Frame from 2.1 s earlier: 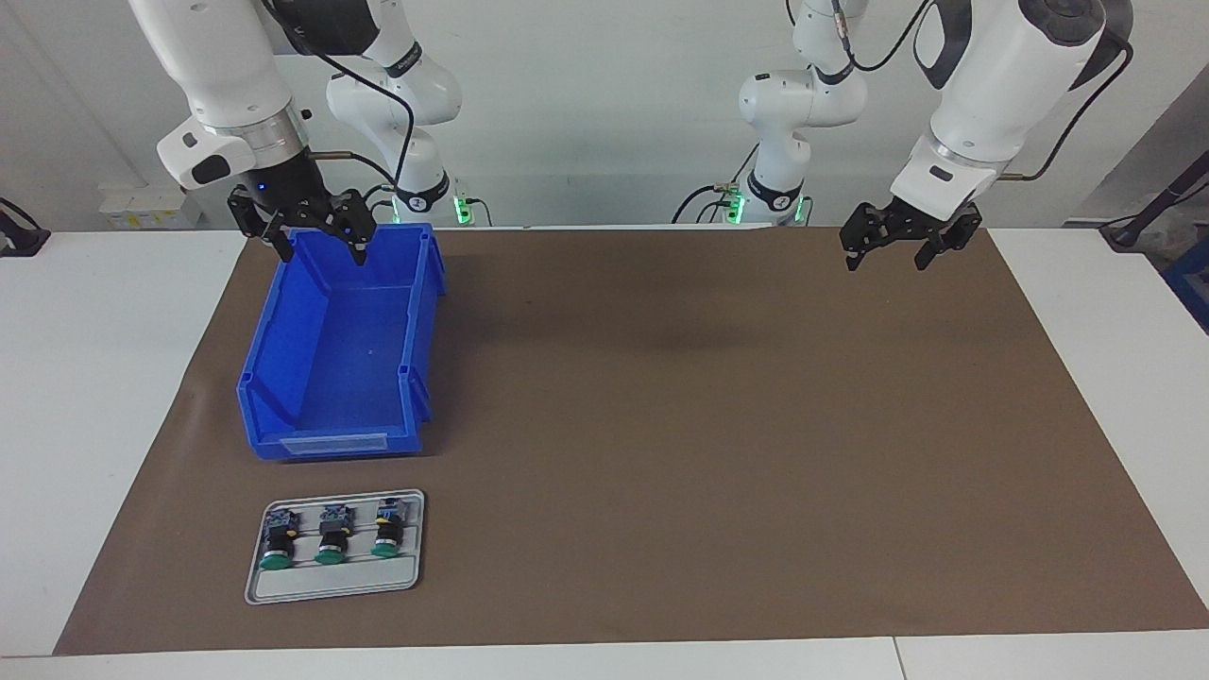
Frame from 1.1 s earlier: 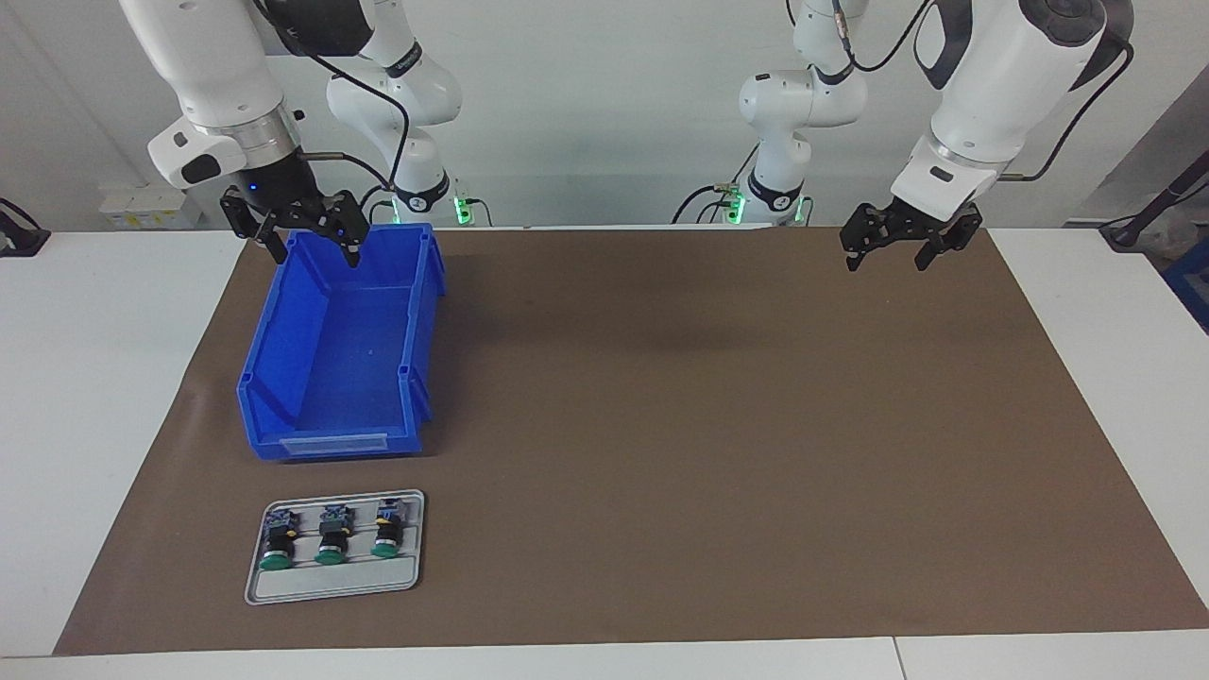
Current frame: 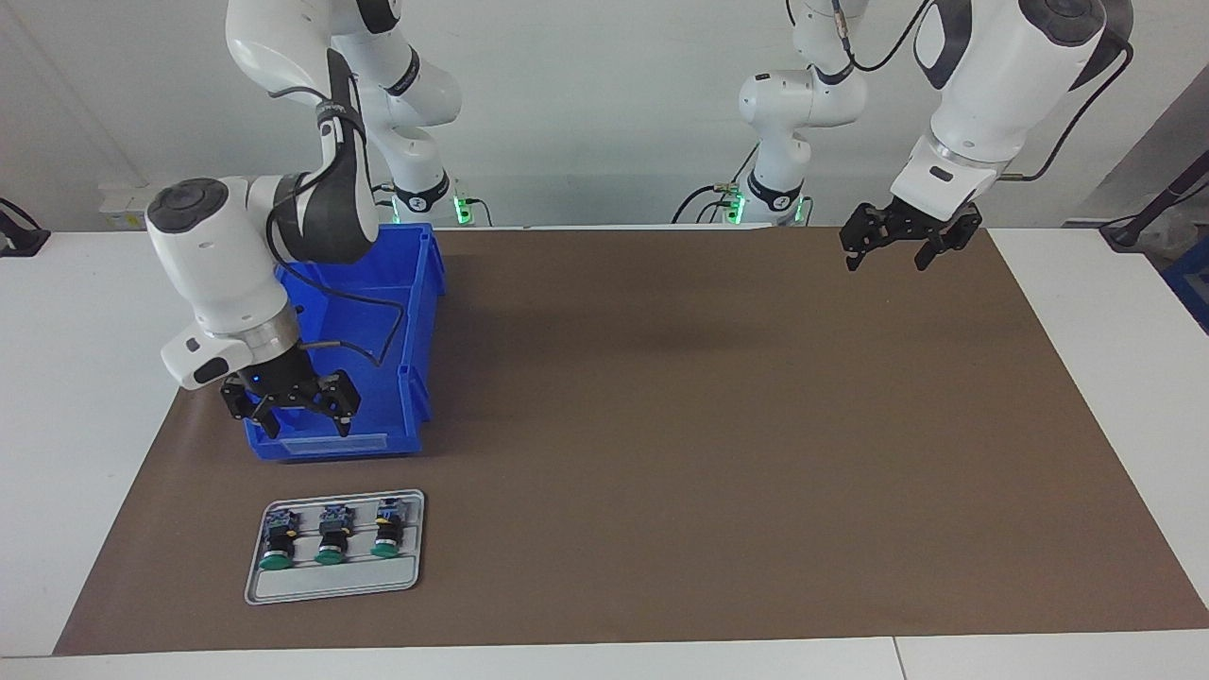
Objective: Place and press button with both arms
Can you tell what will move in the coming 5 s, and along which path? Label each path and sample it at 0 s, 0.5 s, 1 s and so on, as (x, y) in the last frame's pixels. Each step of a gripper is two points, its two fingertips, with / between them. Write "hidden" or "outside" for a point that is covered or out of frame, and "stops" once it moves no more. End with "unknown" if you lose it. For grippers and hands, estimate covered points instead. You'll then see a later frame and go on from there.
green-capped push button: (332, 535) (332, 535) (332, 535) (332, 535) (332, 535) (332, 535) (324, 536) (346, 513) (437, 480) (563, 434) (629, 401)
robot's right gripper: (277, 433)/(343, 432) (283, 487)/(345, 487) (281, 525)/(340, 524) (305, 538)/(357, 535) (301, 539)/(349, 537) (306, 537)/(350, 535) (313, 541)/(339, 539) (305, 519)/(331, 523) (432, 475)/(451, 489) (578, 419)/(588, 437) (635, 390)/(641, 407)

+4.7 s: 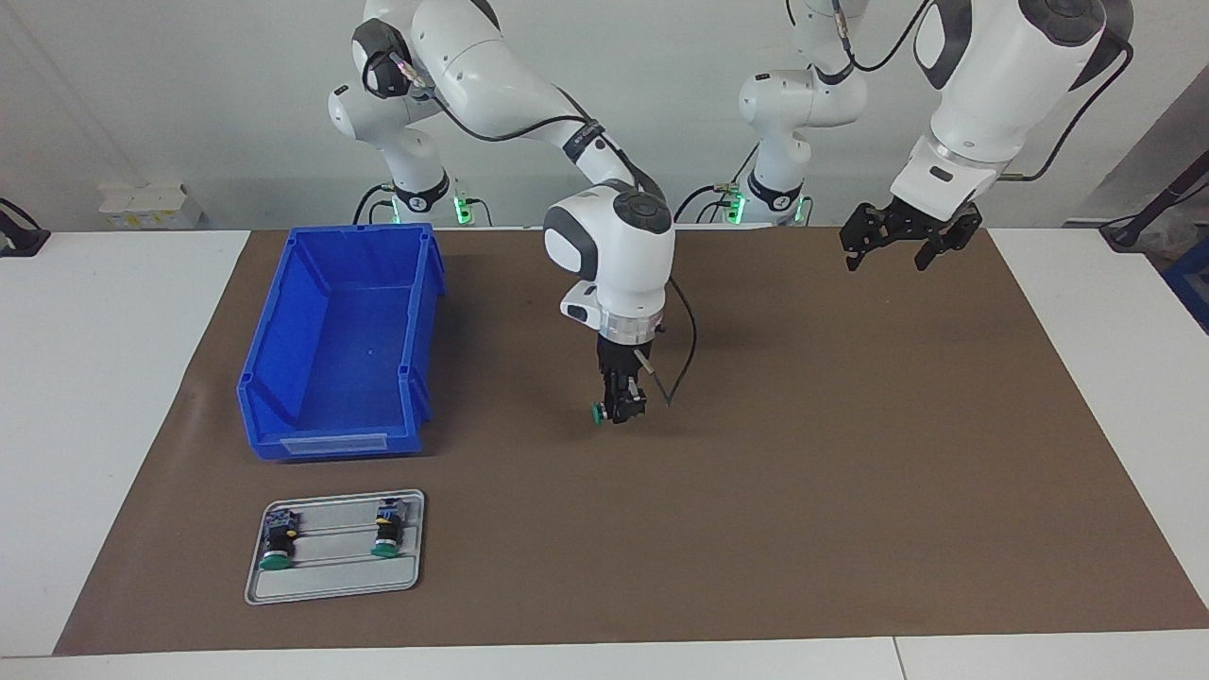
green-capped push button: (616, 410) (640, 394) (654, 384) stops
robot's left gripper: (856, 265)/(920, 263) (850, 259)/(917, 270) (859, 262)/(916, 298) (855, 257)/(892, 304) (820, 266)/(847, 314) (742, 310)/(763, 357) (678, 328)/(697, 371) (643, 351)/(663, 390) (637, 370)/(656, 408) (640, 381)/(655, 418) (640, 388)/(651, 417)
robot's right gripper: (610, 403)/(617, 421) (648, 382)/(653, 399) (649, 379)/(653, 396) (646, 377)/(650, 395) (647, 361)/(653, 398) (595, 347)/(602, 386) (536, 348)/(548, 387) (453, 346)/(475, 384) (360, 334)/(412, 355) (288, 294)/(355, 299) (258, 265)/(328, 269)

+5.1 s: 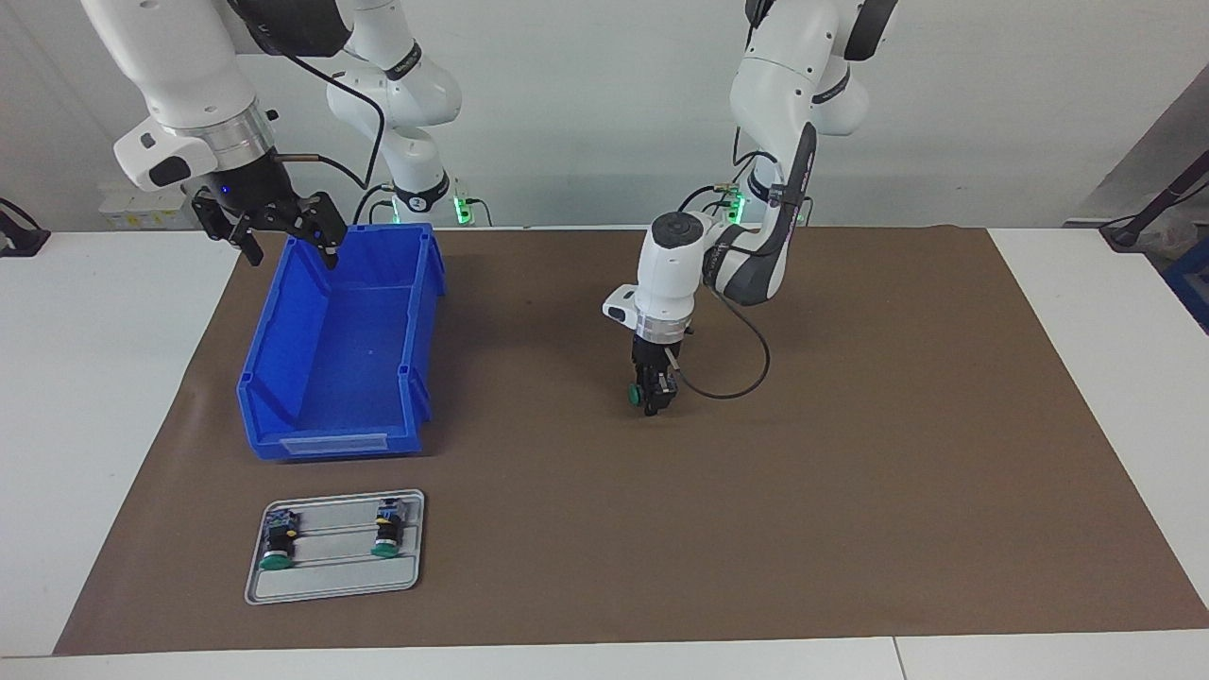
green-capped push button: (652, 391) (653, 396) (650, 398) (682, 394) (718, 389) (755, 384) (764, 374) (768, 363) (759, 351) (748, 340) (725, 340)
robot's left gripper: (641, 392)/(650, 415) (644, 400)/(650, 414) (640, 403)/(648, 416) (650, 414)/(660, 428) (684, 415)/(696, 430) (733, 388)/(745, 406) (758, 377)/(770, 395) (757, 362)/(766, 379) (739, 346)/(747, 362) (733, 335)/(740, 351) (724, 324)/(729, 339)

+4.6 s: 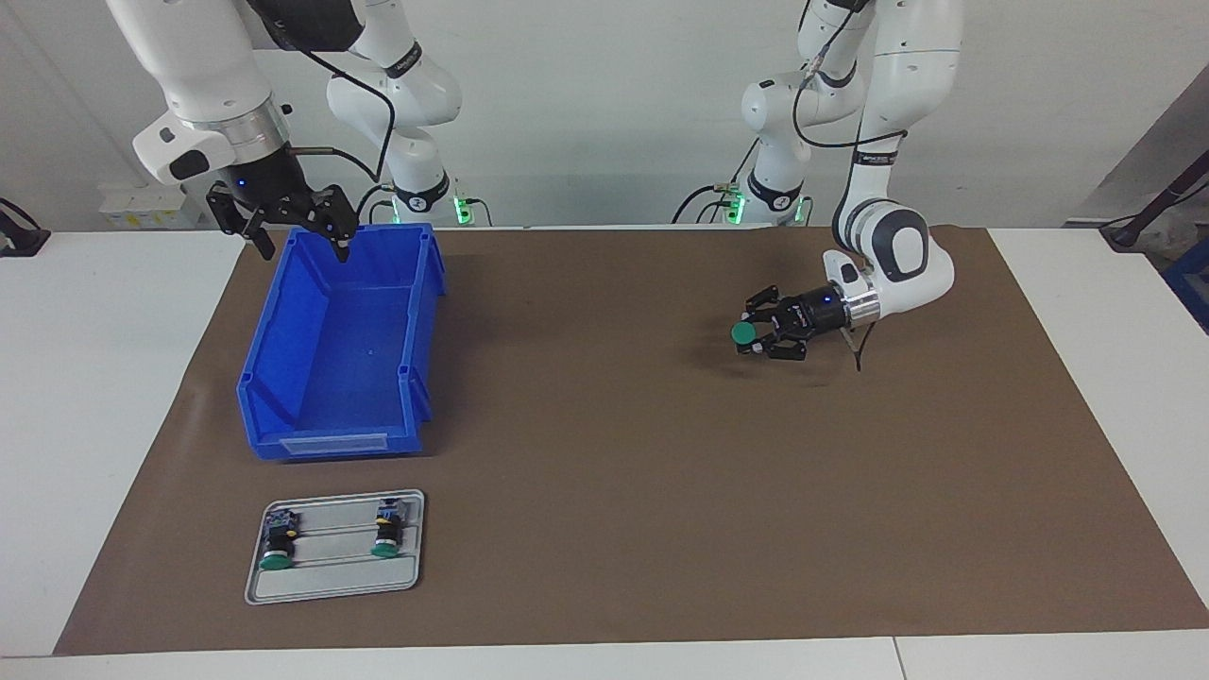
green-capped push button: (746, 338) (721, 340) (697, 342) (683, 356) (673, 363) stops
robot's left gripper: (733, 334)/(740, 350) (721, 321)/(727, 336) (684, 340)/(693, 355) (673, 356)/(682, 371) (660, 362)/(668, 377) (660, 357)/(668, 372) (662, 354)/(669, 368) (658, 343)/(669, 366) (656, 337)/(670, 367) (658, 333)/(676, 371) (662, 335)/(681, 374)

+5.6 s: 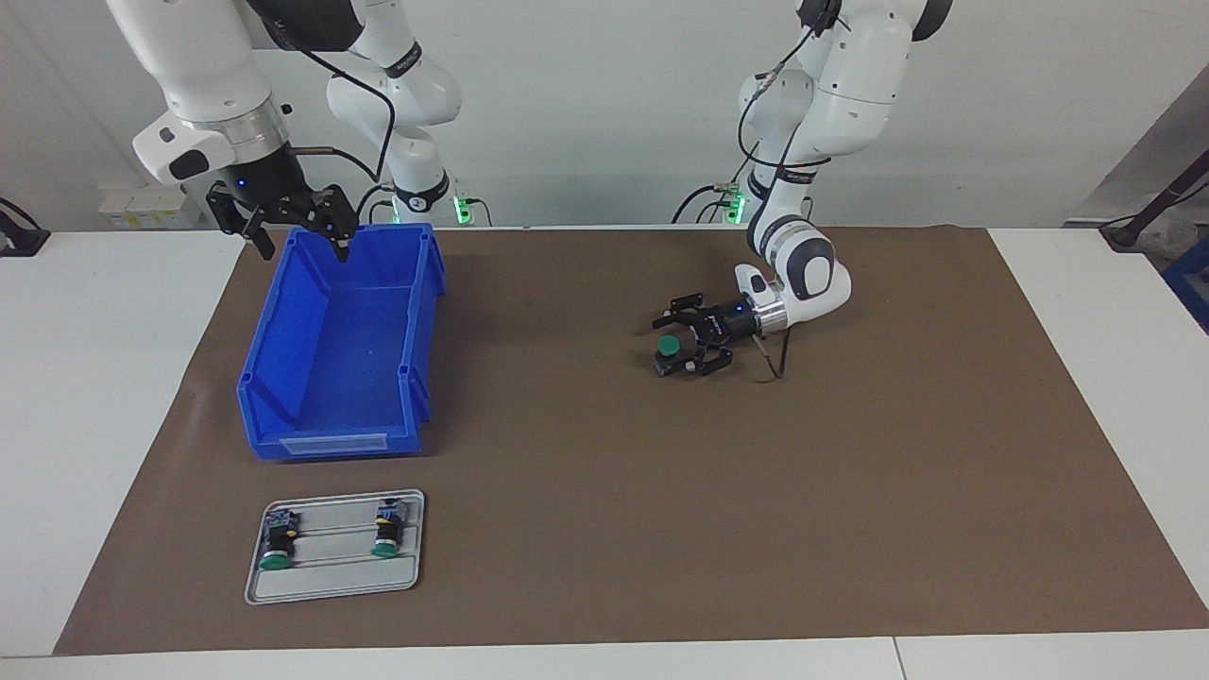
robot's left gripper: (655, 330)/(673, 370) (687, 341)/(711, 380) (746, 361)/(776, 407) (782, 363)/(816, 417) (771, 327)/(815, 377) (811, 274)/(871, 304) (852, 249)/(918, 266) (882, 251)/(952, 251) (836, 250)/(893, 257) (758, 270)/(759, 270) (689, 322)/(690, 322)

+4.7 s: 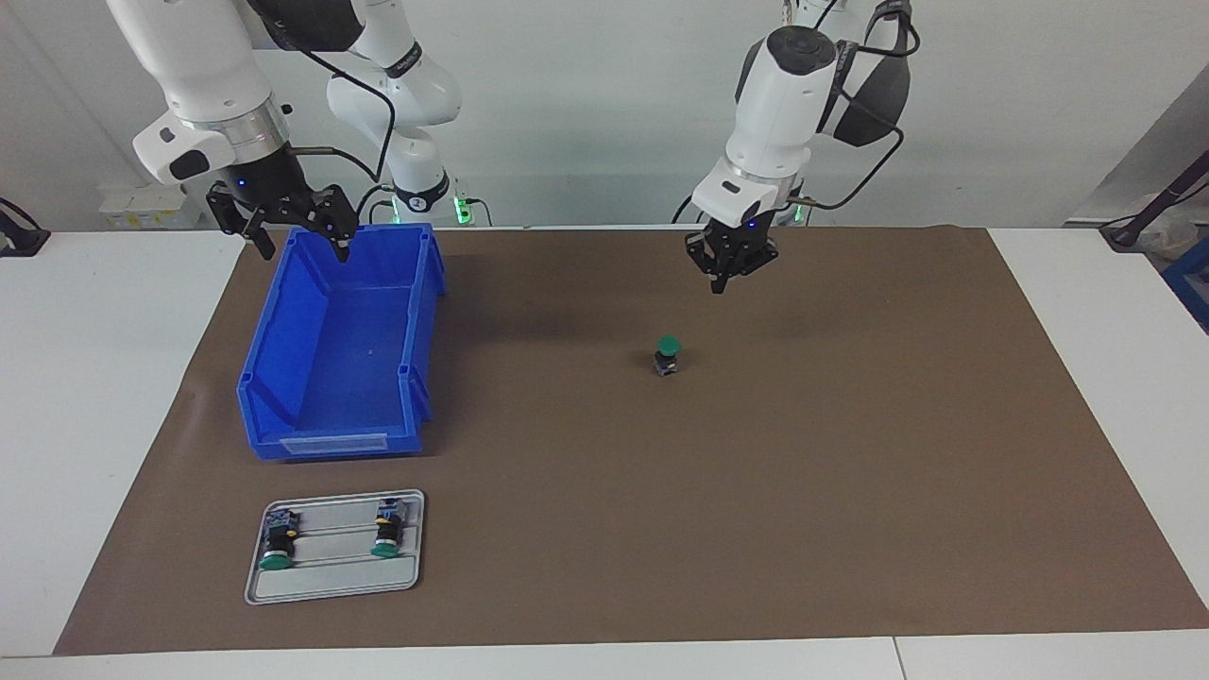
robot's left gripper: (715, 291)/(716, 291) (682, 335)/(682, 335) (678, 344)/(679, 343) (669, 348)/(670, 348) (669, 351)/(669, 351) (672, 349)/(672, 349) (755, 319)/(756, 319) (876, 281)/(892, 281) (854, 264)/(921, 265) stops
robot's right gripper: (272, 254)/(342, 257) (272, 254)/(342, 257) (272, 254)/(342, 257) (272, 254)/(342, 257) (272, 254)/(342, 257) (272, 254)/(342, 257) (272, 254)/(342, 257) (277, 253)/(347, 255) (351, 253)/(418, 255) (466, 253)/(528, 258) (577, 276)/(634, 285)

